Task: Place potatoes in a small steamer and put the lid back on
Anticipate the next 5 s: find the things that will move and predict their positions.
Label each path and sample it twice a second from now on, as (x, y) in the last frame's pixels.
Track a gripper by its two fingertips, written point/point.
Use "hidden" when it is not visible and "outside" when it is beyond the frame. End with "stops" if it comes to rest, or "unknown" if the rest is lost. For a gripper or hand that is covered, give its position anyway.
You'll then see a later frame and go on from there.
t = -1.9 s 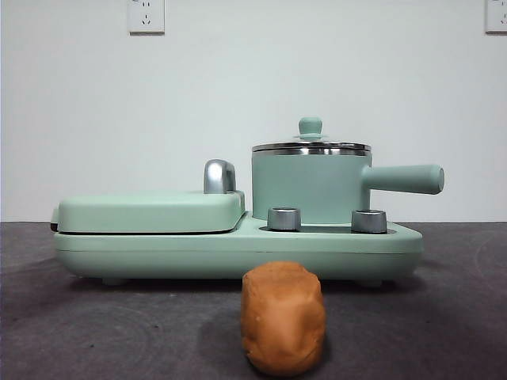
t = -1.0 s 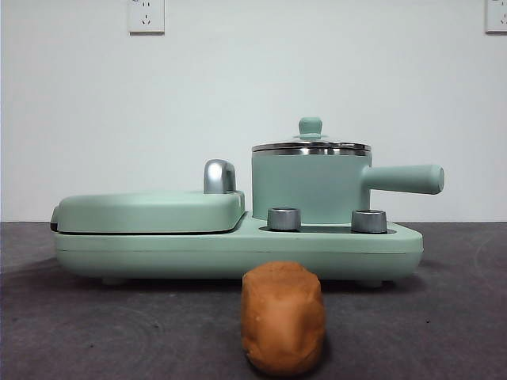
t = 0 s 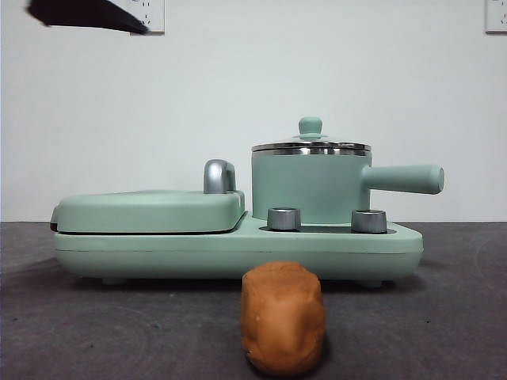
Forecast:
glass lid with green knob: (311, 141) (311, 141) (311, 141) (311, 141) (311, 141) (311, 141) (303, 112) (251, 75) (188, 55) (152, 63) (152, 63)
left gripper: (148, 32)/(190, 0) (218, 62)/(262, 35) (282, 94)/(327, 75) (293, 127)/(338, 112) (300, 135)/(338, 130) (304, 133)/(330, 129) (297, 100)/(319, 96) (245, 60)/(269, 56) (183, 41)/(207, 38) (148, 49)/(172, 46) (147, 49)/(171, 45)
right gripper: outside outside outside outside outside outside outside (349, 0)/(433, 63) (283, 99)/(378, 147) (222, 251)/(332, 265) (234, 319)/(325, 318)

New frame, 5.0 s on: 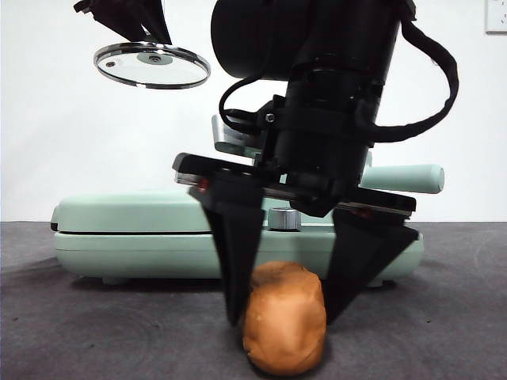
glass lid with green knob: (152, 63) (152, 63) (151, 63) (152, 70) (152, 72) (152, 72) (161, 71) (214, 61) (292, 71) (312, 114) (314, 133)
orange-brown potato: (284, 318) (271, 198) (289, 71) (310, 119) hidden hidden hidden hidden hidden hidden hidden
left gripper: (147, 49)/(171, 45) (147, 49)/(171, 45) (146, 49)/(170, 46) (147, 55)/(171, 52) (148, 58)/(172, 55) (148, 58)/(172, 55) (157, 56)/(180, 52) (208, 43)/(232, 39) (284, 56)/(309, 50) (305, 103)/(328, 99) (308, 123)/(330, 119)
right gripper: (234, 324)/(326, 323) (231, 209)/(304, 200) (261, 78)/(311, 77) (288, 123)/(327, 124) (299, 164)/(335, 164) (293, 174)/(338, 178) (301, 100)/(353, 109) outside outside outside outside

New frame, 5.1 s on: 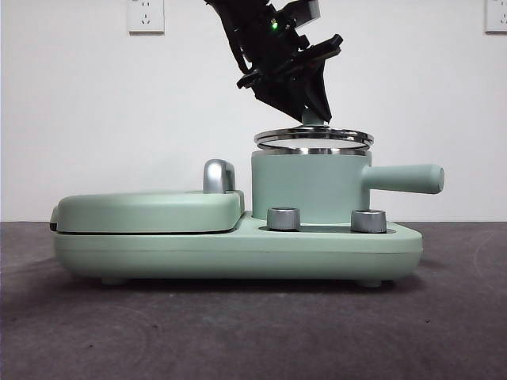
left gripper: (308, 125)/(330, 121) (305, 132)/(327, 128) (302, 131)/(325, 128) (268, 104)/(320, 85) outside outside outside outside outside outside outside

